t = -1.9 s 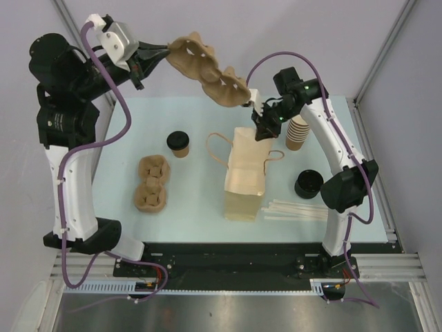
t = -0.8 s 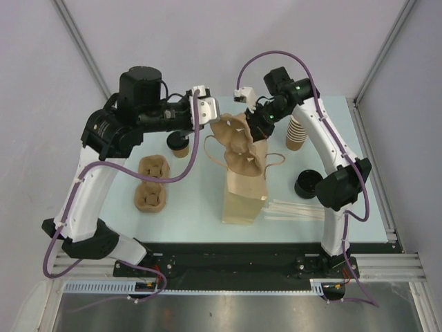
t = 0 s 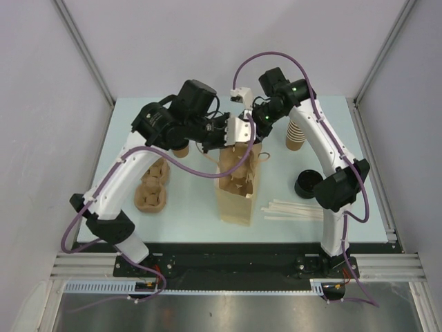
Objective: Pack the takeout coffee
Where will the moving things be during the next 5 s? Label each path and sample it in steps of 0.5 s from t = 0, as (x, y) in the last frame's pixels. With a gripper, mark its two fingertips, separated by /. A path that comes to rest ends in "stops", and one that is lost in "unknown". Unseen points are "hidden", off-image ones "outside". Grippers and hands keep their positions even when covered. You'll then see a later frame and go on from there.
brown pulp cup carrier: (238, 170) (237, 176) (237, 179) (237, 181) stops
robot's left gripper: (233, 143)/(233, 143) (234, 155)/(234, 155) (234, 165)/(234, 165) (237, 171)/(237, 171) (237, 173)/(236, 176) (243, 154)/(241, 171) (240, 162)/(240, 165) (239, 174)/(239, 175) (242, 165)/(243, 176) (246, 148)/(248, 168) (243, 143)/(245, 167)
robot's right gripper: (246, 145)/(249, 141) (246, 143)/(254, 132) (247, 138)/(258, 125) (251, 126)/(264, 114) (254, 125)/(267, 113) (254, 129)/(267, 117) (254, 132)/(266, 120) (254, 135)/(266, 123) (255, 137)/(266, 125) (254, 139)/(265, 127) (251, 145)/(259, 130)

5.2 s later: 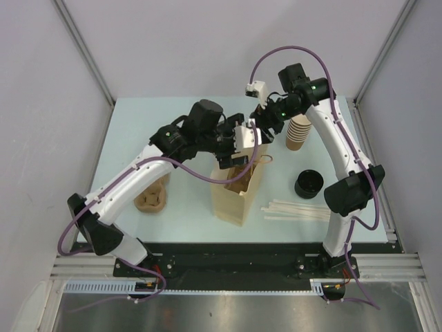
brown pulp cup carrier: (237, 183) (236, 185) (232, 190) (231, 191) (233, 190) (235, 190) (236, 190) (235, 190) (234, 191) hidden hidden
paper bag with handles: (238, 177) (236, 178) (232, 182) (230, 184) (231, 183) (234, 183) (234, 183) (234, 183) (233, 183) stops
robot's left gripper: (241, 134)/(244, 160) (206, 96)/(222, 120) (166, 108)/(187, 115) (166, 124)/(185, 129) (163, 126)/(183, 131) (163, 126)/(183, 131) (163, 132)/(183, 137) (162, 135)/(182, 140) stops
robot's right gripper: (253, 144)/(259, 131) (255, 138)/(255, 138) (245, 145)/(245, 145) (242, 146)/(242, 146) (247, 145)/(247, 142) (239, 140)/(245, 124) (235, 160)/(235, 160) (236, 175)/(236, 175) (235, 170)/(235, 170) (237, 172)/(237, 172) (244, 185)/(244, 185)

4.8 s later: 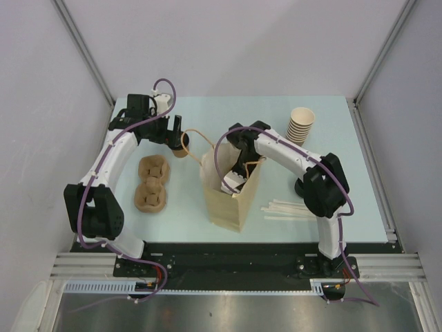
robot's left gripper: (161, 137)/(182, 141) (161, 138)/(181, 142) (161, 134)/(182, 139) (162, 128)/(182, 132) (163, 125)/(183, 128) (165, 129)/(185, 132) (167, 135)/(186, 138) (168, 137)/(187, 139) stops
robot's right gripper: (243, 181)/(243, 181) (244, 183)/(244, 183) (238, 172)/(237, 172) (237, 162)/(230, 156) (237, 145)/(226, 122) (233, 138)/(228, 109) (230, 130)/(231, 99) (231, 126)/(235, 95) (233, 124)/(238, 92) (236, 120)/(243, 89) (237, 120)/(244, 89)

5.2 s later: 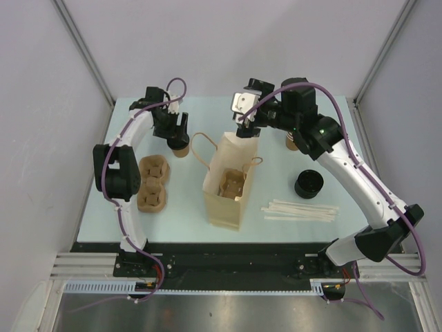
brown pulp cup carrier: (231, 190) (231, 190) (231, 190) (231, 190) (231, 190) hidden hidden hidden hidden (222, 167) (218, 163)
paper bag with handles: (229, 181) (229, 181) (229, 181) (229, 181) (229, 181) (225, 175) (229, 175) (231, 176) (231, 176) (220, 161) (215, 168)
coffee cup with black lid: (178, 144) (177, 135) (175, 98) (219, 137) (224, 161) (222, 152) (221, 159) (220, 162) (218, 164) (211, 164) (206, 166)
robot's left gripper: (170, 138)/(187, 141) (167, 129)/(184, 132) (161, 91)/(177, 101) (208, 123)/(216, 145) (217, 151)/(225, 171) (214, 137)/(224, 157) (214, 146)/(223, 165) (214, 150)/(222, 169) (212, 155)/(220, 174) (204, 151)/(213, 170) (202, 164)/(209, 186)
robot's right gripper: (237, 120)/(244, 89) (244, 112)/(254, 85) (244, 137)/(249, 114) (239, 138)/(242, 124) (240, 137)/(240, 137) (252, 142)/(252, 142) (251, 147)/(260, 139) (238, 138)/(243, 121) (231, 141)/(231, 139) (232, 140)/(232, 140) (227, 146)/(227, 146)

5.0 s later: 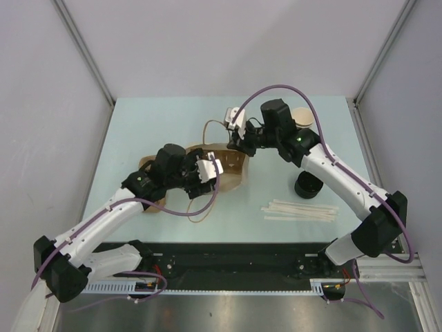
brown pulp cup carrier: (218, 163) (216, 166) (215, 172) (213, 177) (212, 179) (211, 179) (212, 179) (213, 177) hidden hidden hidden
paper bag with handles: (215, 168) (211, 173) (210, 178) (208, 182) (207, 186) (205, 189) (207, 187) (210, 182) (210, 173) (211, 164) (211, 160)
coffee cup with black lid: (206, 166) (216, 167) (220, 173) (220, 177) (219, 180) (220, 182) (221, 181) (224, 179) (224, 169) (224, 160) (222, 158)
robot's left gripper: (202, 164)/(209, 186) (212, 156)/(218, 179) (217, 165)/(219, 188) (218, 168)/(218, 190) (214, 167)/(214, 190) (216, 172)/(214, 194) (218, 171)/(217, 193) (219, 171)/(218, 192) (220, 164)/(219, 184) (219, 160)/(219, 179) (221, 159)/(221, 177)
robot's right gripper: (227, 146)/(227, 146) (223, 152)/(223, 152) (217, 158)/(217, 158) (219, 163)/(219, 163) (216, 164)/(216, 164) (217, 165)/(217, 165) (217, 168)/(217, 168) (218, 163)/(218, 163) (221, 145)/(221, 145) (220, 134)/(220, 134) (220, 129)/(220, 129)

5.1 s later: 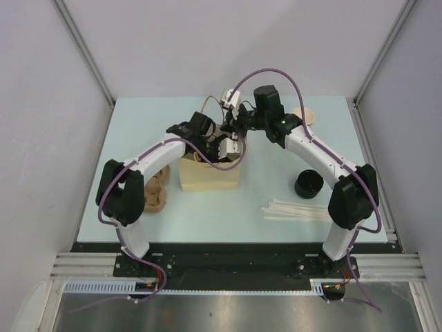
paper bag with handles: (211, 160) (211, 160) (211, 160) (211, 159) (211, 158) (210, 158) (210, 158) (210, 157) (210, 156) (211, 151) (213, 143)
robot's left gripper: (222, 159)/(222, 177) (223, 159)/(223, 177) (222, 157)/(223, 177) (221, 155)/(222, 176) (220, 153)/(221, 175) (217, 151)/(219, 173) (218, 149)/(220, 171) (216, 144)/(219, 167) (211, 125)/(217, 149) (204, 112)/(214, 134) (196, 104)/(209, 124)
robot's right gripper: (220, 129)/(220, 129) (220, 129)/(220, 129) (220, 129)/(220, 129) (221, 128)/(221, 128) (221, 126)/(221, 126) (222, 125)/(222, 125) (221, 125)/(221, 125) (221, 126)/(221, 126) (222, 125)/(222, 125) (228, 123)/(228, 123) (234, 121)/(234, 121)

